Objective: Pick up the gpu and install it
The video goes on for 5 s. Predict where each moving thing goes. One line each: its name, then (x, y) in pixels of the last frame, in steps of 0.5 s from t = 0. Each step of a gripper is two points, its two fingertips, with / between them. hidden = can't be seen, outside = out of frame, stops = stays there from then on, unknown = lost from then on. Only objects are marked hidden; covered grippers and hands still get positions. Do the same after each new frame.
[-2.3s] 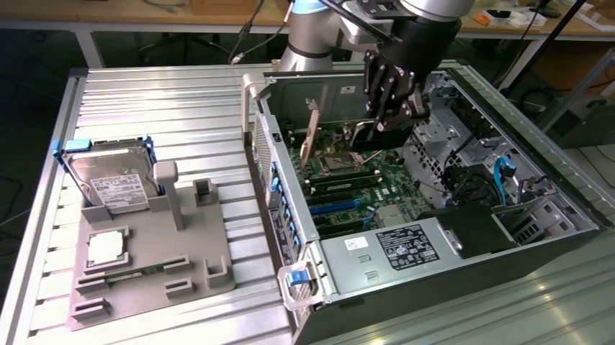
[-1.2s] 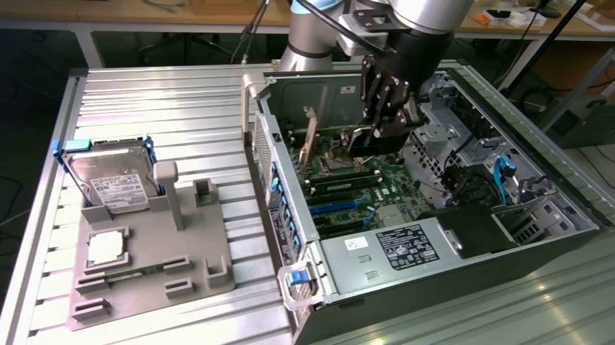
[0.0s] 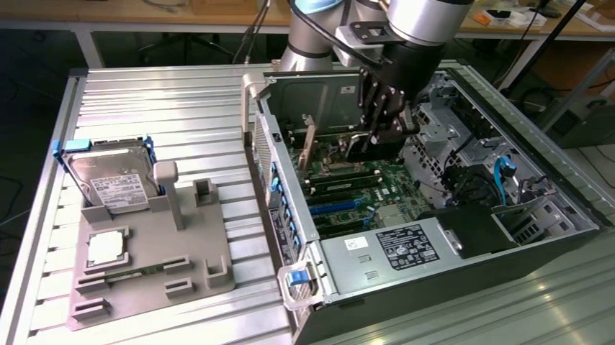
graphics card: (351, 149) (350, 152) (349, 155) (348, 157) (347, 158) (347, 159) (348, 160) (348, 163) (345, 168) (343, 173) (341, 177)
gripper: (363, 139)/(367, 148) (362, 142)/(366, 151) (360, 147)/(364, 155) (358, 151)/(362, 159) (358, 151)/(362, 159) (358, 151)/(362, 159) (358, 151)/(362, 160) (360, 156)/(364, 164) (358, 161)/(362, 170) (356, 166)/(361, 175) (353, 169)/(357, 178)

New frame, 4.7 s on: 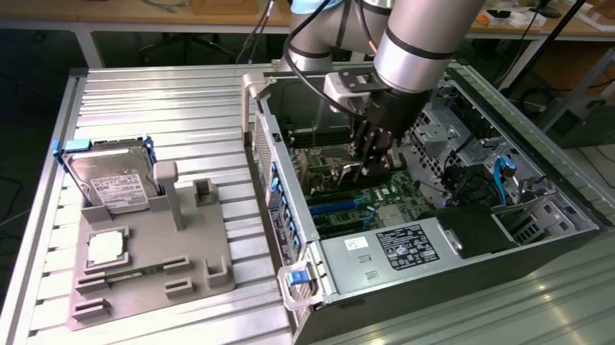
graphics card: (342, 174) (340, 178) (339, 181) (338, 184) (337, 185) (336, 187) (335, 190) stops
gripper: (355, 167)/(359, 176) (351, 171)/(355, 180) (350, 174)/(353, 183) (349, 176)/(353, 184) (349, 178)/(352, 186) (346, 179)/(350, 188) (345, 182)/(348, 190) (343, 185)/(346, 193) stops

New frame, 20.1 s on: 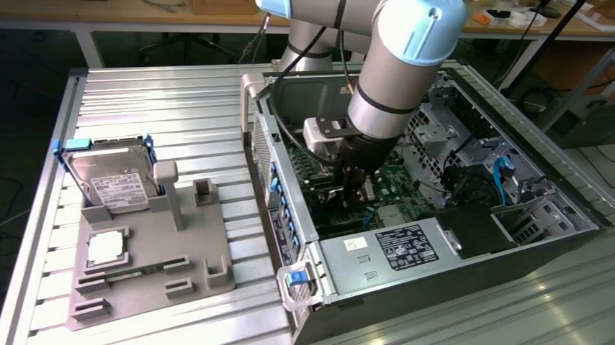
gripper: (335, 192)/(340, 205) (337, 183)/(344, 202) (341, 173)/(348, 191) (342, 176)/(347, 188) (344, 181)/(345, 183) (344, 182)/(344, 182) (344, 182)/(344, 182) (341, 183)/(341, 183) (331, 181)/(332, 182) (331, 185)/(331, 185) (331, 186)/(331, 187)

